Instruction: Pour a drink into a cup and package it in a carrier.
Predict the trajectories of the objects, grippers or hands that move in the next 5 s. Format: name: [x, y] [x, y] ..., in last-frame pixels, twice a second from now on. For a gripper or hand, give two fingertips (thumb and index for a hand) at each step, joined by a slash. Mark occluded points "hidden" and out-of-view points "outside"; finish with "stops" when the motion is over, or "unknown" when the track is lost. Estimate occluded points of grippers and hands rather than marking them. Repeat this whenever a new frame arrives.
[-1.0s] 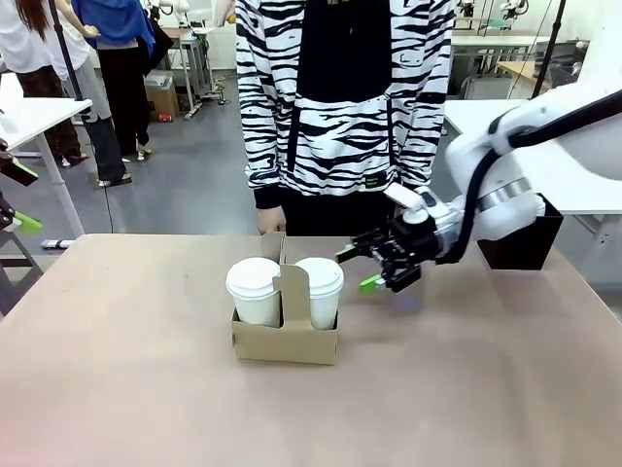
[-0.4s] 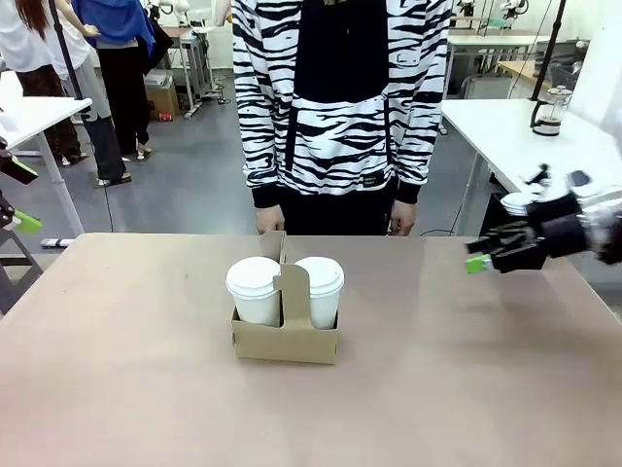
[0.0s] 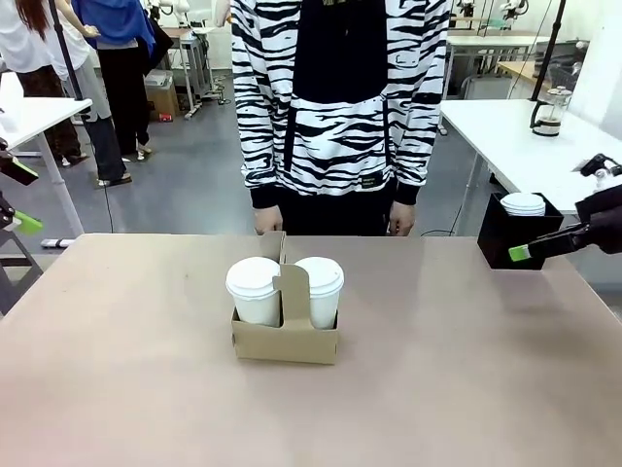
brown cardboard cup carrier: [285, 311] [285, 311] [285, 311] [306, 271] [369, 202] [457, 148] [512, 134] [545, 127] [561, 121] stops
white lidded paper cup: [257, 298] [257, 298] [257, 298] [281, 255] [354, 185] [462, 137] [529, 123] [564, 119] [576, 115] stops
white lidded paper cup: [317, 298] [317, 298] [317, 298] [338, 256] [391, 182] [458, 129] [501, 120] [530, 118] [549, 116] [555, 115] [555, 115]
hand on the left: [280, 231]/[271, 237] [294, 225]/[284, 228] [298, 230]/[282, 243] [319, 212]/[302, 222] [389, 149]/[377, 154] [482, 100]/[473, 106] [535, 89]/[528, 97] [568, 82]/[562, 91] [583, 78]/[578, 88] [569, 98]/[564, 106] [518, 140]/[512, 146]
hand on the right: [392, 232]/[399, 236] [390, 232]/[397, 236] [387, 223]/[393, 228] [382, 200]/[387, 205] [380, 176]/[383, 181] [382, 164]/[383, 170] outside outside outside outside outside
robot's right gripper: [537, 246]/[511, 255] [521, 252]/[500, 259] stops

